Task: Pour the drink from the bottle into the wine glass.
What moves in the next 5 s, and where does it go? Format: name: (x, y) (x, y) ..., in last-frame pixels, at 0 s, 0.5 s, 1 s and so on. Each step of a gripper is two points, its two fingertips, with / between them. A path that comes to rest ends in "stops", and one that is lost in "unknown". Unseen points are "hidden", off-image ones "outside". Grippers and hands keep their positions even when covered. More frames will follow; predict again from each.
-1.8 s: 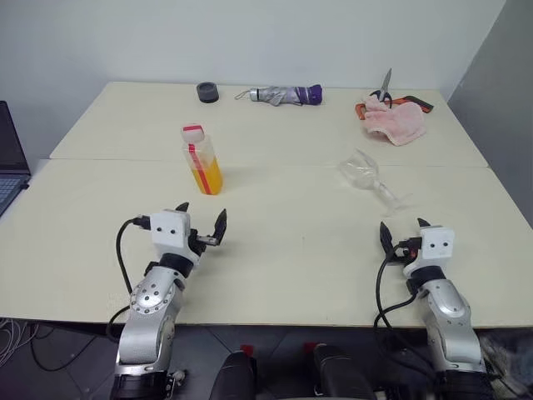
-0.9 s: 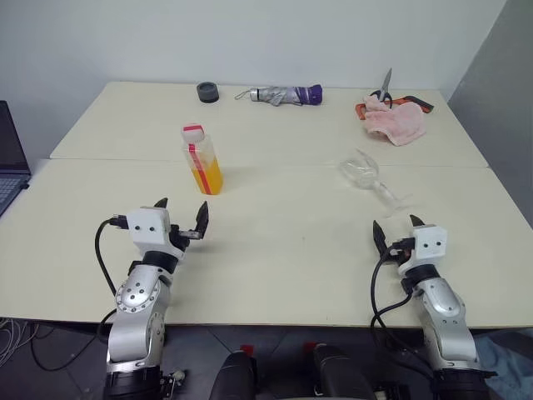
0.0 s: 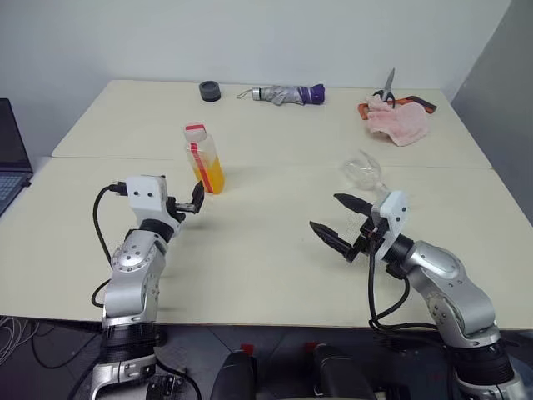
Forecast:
clear bottle of orange drink: (202, 162) (202, 162) (202, 162) (202, 162) (202, 162) (216, 163) (235, 168) (269, 196) (288, 217) (294, 221) (297, 222)
bottle cap with red stripe: (193, 132) (193, 132) (193, 132) (193, 132) (193, 132) (208, 133) (227, 138) (265, 167) (288, 188) (297, 195) (301, 197)
left gripper: (163, 176)/(202, 180) (180, 165)/(217, 169) (182, 152)/(217, 156) (185, 148)/(219, 152) (188, 143)/(221, 148) (205, 145)/(229, 149) (224, 148)/(249, 154) (268, 175)/(286, 190) (295, 196)/(306, 216) (302, 202)/(311, 225) (306, 203)/(315, 225)
right gripper: (310, 222)/(334, 195) (302, 226)/(325, 196) (300, 221)/(321, 190) (298, 217)/(320, 187) (297, 214)/(318, 183) (298, 215)/(319, 183) (300, 217)/(321, 185) (316, 232)/(338, 199) (317, 231)/(339, 197) (289, 213)/(312, 179) (282, 200)/(300, 176)

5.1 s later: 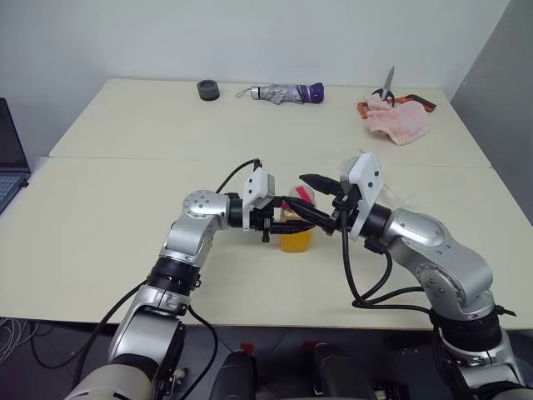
clear bottle of orange drink: (297, 222) (300, 222) (303, 223) (306, 221) (306, 221) (310, 222) (310, 219) (310, 216) stops
bottle cap with red stripe: (301, 197) (304, 198) (307, 198) (311, 197) (311, 197) (315, 198) (315, 194) (316, 193) (315, 192) stops
left gripper: (306, 203)/(316, 225) (310, 205)/(318, 227) (312, 205)/(321, 228) (316, 205)/(324, 228) (317, 204)/(325, 226) (321, 206)/(328, 228) (320, 201)/(328, 224) (319, 199)/(328, 222) (319, 199)/(327, 221) stops
right gripper: (282, 198)/(299, 177) (290, 205)/(301, 179) (297, 208)/(310, 175) (287, 199)/(318, 172) (288, 194)/(307, 176) (298, 205)/(306, 181) (295, 193)/(323, 170) (293, 185)/(321, 170) (294, 189)/(313, 172) (295, 201)/(313, 168) (291, 203)/(315, 167)

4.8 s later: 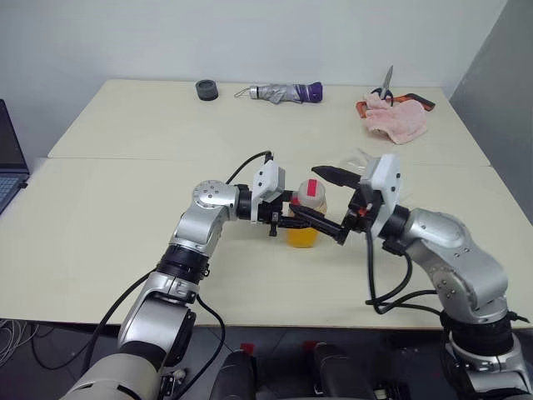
right gripper: (289, 206)/(311, 168) (294, 198)/(320, 165) (298, 196)/(326, 164) (301, 197)/(329, 165) (305, 198)/(332, 166) (307, 202)/(333, 169) (309, 207)/(333, 173) (310, 213)/(333, 178) (308, 211)/(330, 176) (301, 205)/(323, 174) (295, 198)/(316, 167)

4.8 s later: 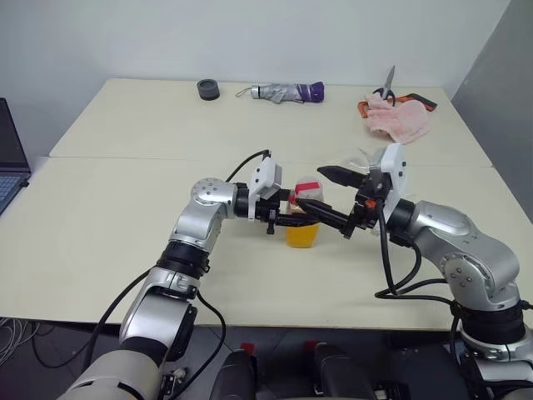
clear bottle of orange drink: (304, 215) (304, 215) (304, 215) (302, 216) (300, 217) (298, 217) (271, 200) (216, 174) (186, 169) (181, 165) (181, 166)
bottle cap with red stripe: (308, 189) (308, 189) (308, 189) (335, 205) (369, 225) (397, 248) (401, 249) hidden hidden hidden hidden
left gripper: (313, 198)/(321, 220) (313, 198)/(322, 220) (313, 198)/(322, 220) (311, 198)/(320, 221) (309, 199)/(318, 221) (307, 200)/(316, 222) (274, 183)/(288, 199) (206, 156)/(231, 164) (175, 151)/(200, 156) (169, 147)/(197, 152) (162, 157)/(197, 162)
right gripper: (296, 199)/(316, 169) (294, 195)/(316, 165) (292, 192)/(316, 161) (320, 206)/(340, 183) (354, 224)/(370, 210) (377, 240)/(399, 228) (347, 228)/(370, 204) (271, 225)/(287, 190) (239, 223)/(254, 187) (227, 212)/(247, 176) (231, 210)/(251, 174)

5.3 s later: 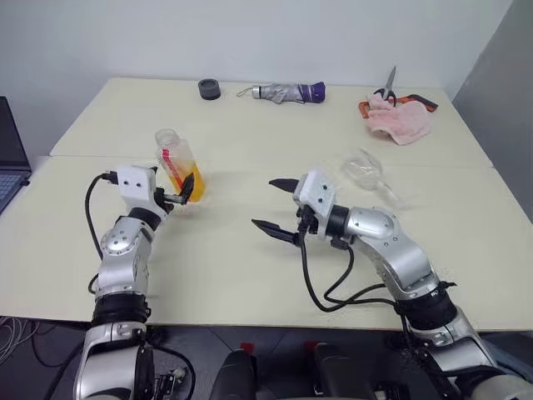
clear wine glass: (372, 181) (372, 181) (372, 181) (372, 181) (374, 179) (337, 156) (297, 150) (297, 163) (307, 181) (307, 176) (291, 169)
left gripper: (157, 167)/(193, 173) (180, 204)/(214, 220) (253, 203)/(274, 232) (275, 204)/(293, 236) (278, 205)/(296, 238) (264, 203)/(283, 233) (247, 200)/(266, 230) (247, 207)/(263, 238) (245, 213)/(260, 244) (239, 211)/(254, 241) (225, 198)/(245, 227)
right gripper: (252, 220)/(269, 182) (301, 207)/(325, 173) (349, 181)/(377, 161) (365, 187)/(391, 170) (374, 190)/(385, 181) (335, 171)/(342, 166) (290, 165)/(297, 162) (291, 176)/(300, 174) (297, 193)/(307, 193) (293, 189)/(304, 190) (280, 181)/(292, 182)

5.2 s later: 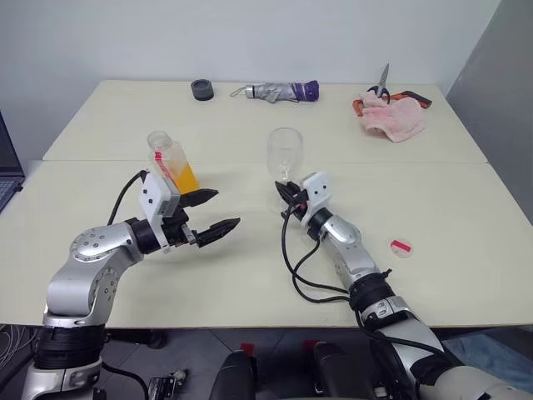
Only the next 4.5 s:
clear wine glass: (284, 170) (287, 171) (293, 171) (292, 173) (280, 165) (275, 171) (274, 175) stops
left gripper: (219, 192)/(241, 219) (221, 187)/(243, 216) (222, 185)/(245, 214) (224, 184)/(247, 213) (221, 180)/(245, 208) (219, 187)/(243, 214) (218, 187)/(243, 214) (217, 185)/(242, 212) (216, 182)/(242, 208) (212, 181)/(239, 208)
right gripper: (275, 182)/(286, 182) (267, 190)/(291, 183) (266, 193)/(294, 184) (276, 188)/(289, 185) (266, 179)/(276, 178) (264, 184)/(274, 183) (260, 192)/(277, 187) (254, 201)/(280, 188) (268, 206)/(291, 190) (289, 221)/(311, 201)

